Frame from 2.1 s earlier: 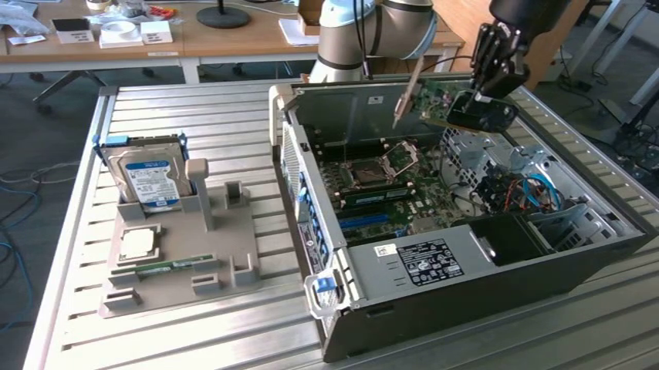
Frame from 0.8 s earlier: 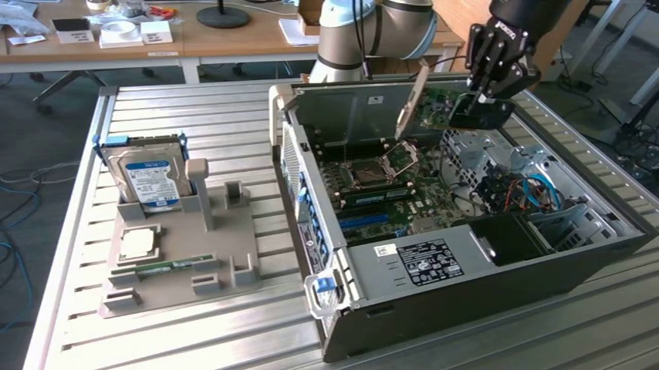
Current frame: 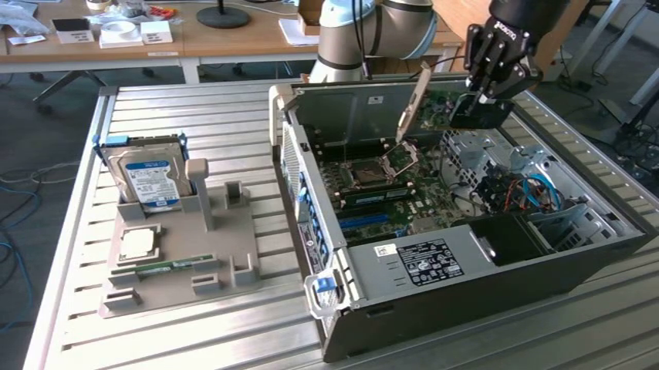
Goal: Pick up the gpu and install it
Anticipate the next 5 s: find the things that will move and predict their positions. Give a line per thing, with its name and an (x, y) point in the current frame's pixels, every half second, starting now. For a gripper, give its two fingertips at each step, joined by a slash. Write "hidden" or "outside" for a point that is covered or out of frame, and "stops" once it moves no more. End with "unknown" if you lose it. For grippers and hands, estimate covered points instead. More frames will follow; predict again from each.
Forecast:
green graphics card: (455, 108) (455, 110) (453, 113) (451, 116) (448, 119) (445, 120) (442, 121) (439, 122) (436, 123) stops
gripper: (467, 106)/(473, 114) (466, 108)/(472, 115) (465, 111)/(471, 118) (463, 114)/(469, 121) (459, 115)/(465, 123) (459, 115)/(465, 123) (456, 116)/(462, 123) (450, 117)/(456, 124) (444, 118)/(450, 126) stops

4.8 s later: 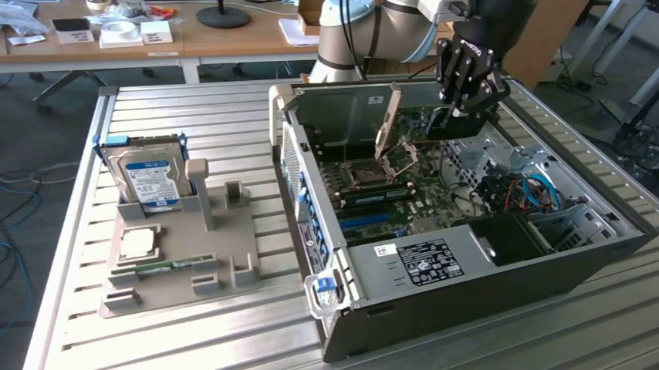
green graphics card: (431, 123) (431, 124) (430, 124) (429, 125) (428, 125) (427, 125) (426, 125) (423, 126) (421, 127) (418, 129) (416, 131)
gripper: (443, 118)/(448, 126) (441, 120)/(446, 128) (440, 121)/(446, 128) (440, 121)/(445, 128) (439, 121)/(445, 128) (436, 121)/(442, 129) (436, 121)/(442, 129) (434, 121)/(439, 129) (431, 122)/(436, 130) (428, 125)/(433, 133) (425, 127)/(431, 135)

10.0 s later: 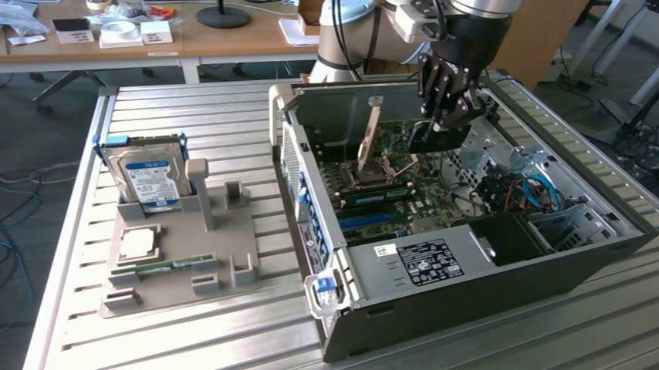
green graphics card: (414, 136) (414, 136) (413, 137) (413, 137) (413, 138) (413, 138) (412, 138) (411, 141) (410, 145) (410, 149) (409, 152)
gripper: (425, 132)/(430, 140) (424, 132)/(430, 140) (424, 133)/(429, 141) (424, 133)/(429, 141) (424, 134)/(429, 141) (424, 134)/(429, 141) (424, 134)/(429, 141) (423, 136)/(428, 144) (420, 140)/(425, 148) (421, 145)/(426, 153) (420, 149)/(424, 157)

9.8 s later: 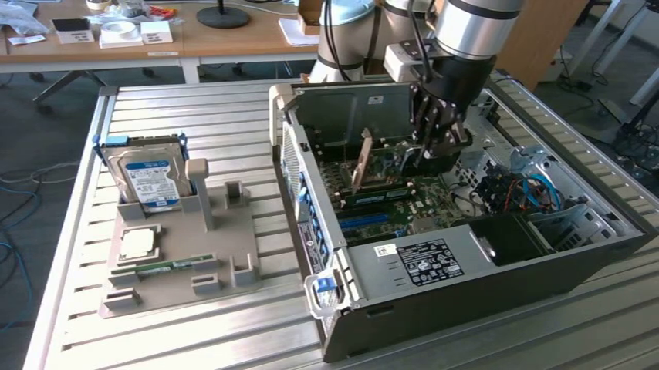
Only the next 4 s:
green graphics card: (405, 161) (403, 166) (402, 169) (402, 169) (400, 170) (400, 170) (398, 172) stops
gripper: (416, 157)/(421, 165) (414, 161)/(419, 169) (413, 163)/(417, 171) (413, 163)/(417, 171) (412, 164)/(417, 172) (411, 164)/(416, 172) (410, 165)/(415, 173) stops

